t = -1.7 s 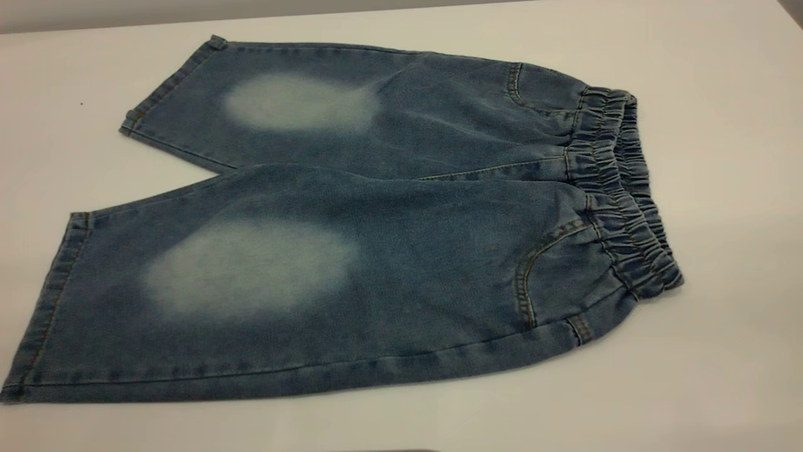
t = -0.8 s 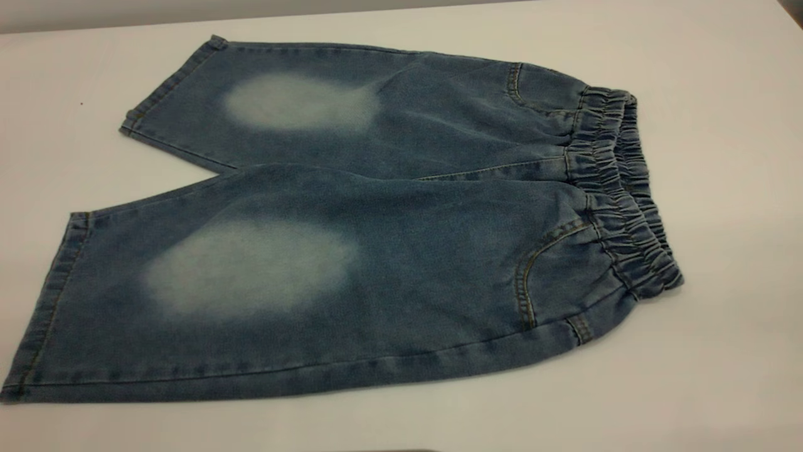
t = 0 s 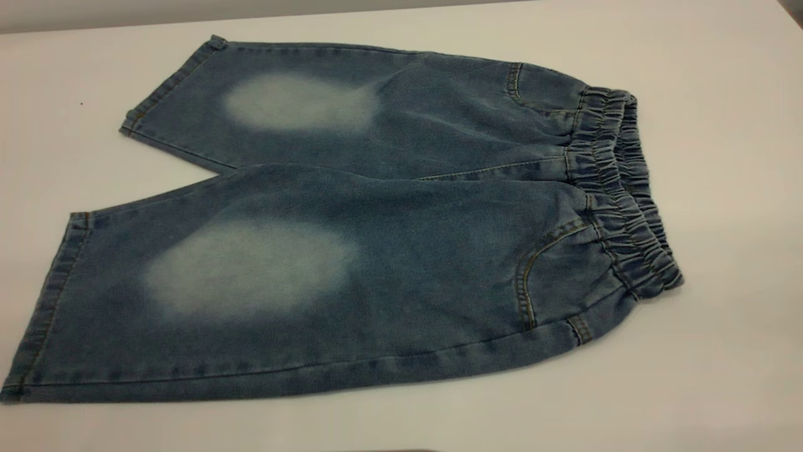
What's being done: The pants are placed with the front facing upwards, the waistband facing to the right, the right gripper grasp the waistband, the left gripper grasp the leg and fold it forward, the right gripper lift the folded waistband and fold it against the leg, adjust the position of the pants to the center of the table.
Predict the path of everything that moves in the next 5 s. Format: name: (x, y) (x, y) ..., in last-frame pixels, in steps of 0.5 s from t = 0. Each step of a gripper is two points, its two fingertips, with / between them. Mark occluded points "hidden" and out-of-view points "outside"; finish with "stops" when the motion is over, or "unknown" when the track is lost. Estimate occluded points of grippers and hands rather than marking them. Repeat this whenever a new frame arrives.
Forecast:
left gripper: outside outside outside outside (115, 180)/(103, 187) (153, 167)/(139, 174) (154, 162)/(141, 169) (154, 161)/(141, 168) (154, 161)/(141, 168) (145, 168)/(131, 175) (88, 249)/(78, 266)
right gripper: outside outside outside outside (641, 217)/(709, 279) (624, 236)/(687, 295) (602, 232)/(659, 293) (599, 244)/(654, 301) (602, 238)/(653, 288) (604, 246)/(639, 284) (601, 251)/(625, 276)

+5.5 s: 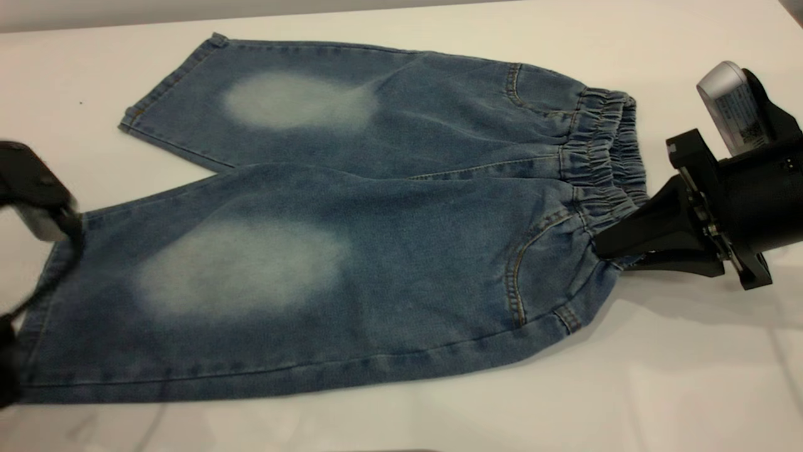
blue denim pants: (348, 225) (348, 224) (349, 215) (356, 199) (369, 168) (389, 154) (404, 150) (411, 147) stops
left gripper: (10, 364)/(6, 397) (47, 349)/(45, 376) (52, 329)/(51, 344) outside (73, 53)/(70, 63) (143, 48)/(139, 57) (229, 40)/(222, 49) (252, 46)/(218, 58) (252, 51)/(209, 61) (254, 52)/(221, 54) (290, 72)/(266, 71)
right gripper: (595, 246)/(615, 261) (595, 246)/(615, 261) (595, 233)/(614, 248) (614, 240)/(632, 257) (614, 173)/(629, 196) (607, 135)/(621, 158) (606, 131)/(619, 153) (610, 119)/(626, 170) (616, 136)/(645, 203) (621, 171)/(668, 239) (625, 192)/(683, 260)

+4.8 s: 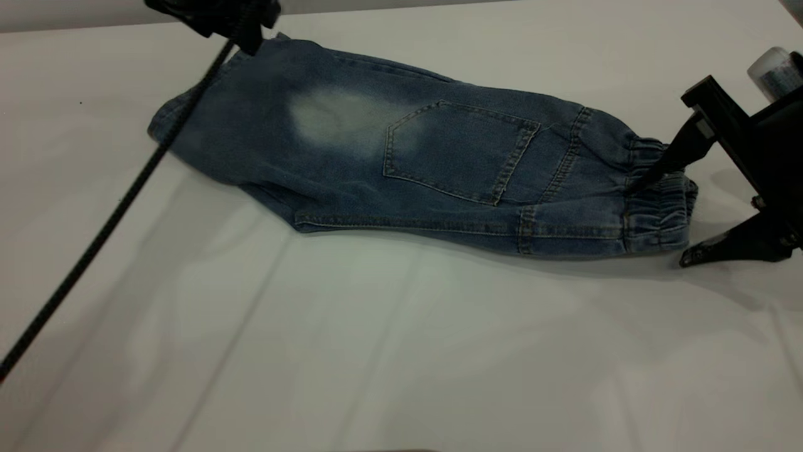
blue denim pants: (413, 151) (415, 139) (418, 127) (448, 132) (443, 135) (428, 137) (406, 141) (384, 144) (371, 149) (366, 156) (364, 159)
left gripper: (255, 53)/(228, 50) (343, 101)/(322, 102) (432, 150)/(417, 155) (519, 191)/(504, 202) (485, 192)/(470, 204) outside outside outside outside outside outside
right gripper: (625, 192)/(683, 260) outside outside outside outside outside outside outside (312, 33)/(338, 52) (414, 35)/(463, 65) (504, 25)/(562, 67)

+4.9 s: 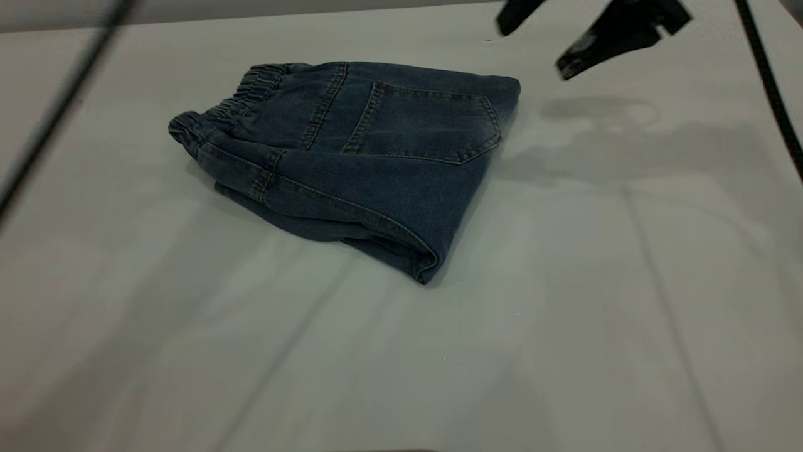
blue denim pants: (364, 159) (364, 159) (364, 161) (345, 176) (326, 191) (319, 197) stops
left gripper: outside (334, 148)/(321, 152) (343, 177)/(329, 182) (342, 115)/(310, 116) (341, 53)/(291, 49) outside outside outside outside outside outside
right gripper: (502, 30)/(561, 70) (513, 7)/(566, 56) (511, 9)/(562, 59) outside outside outside outside outside outside outside outside

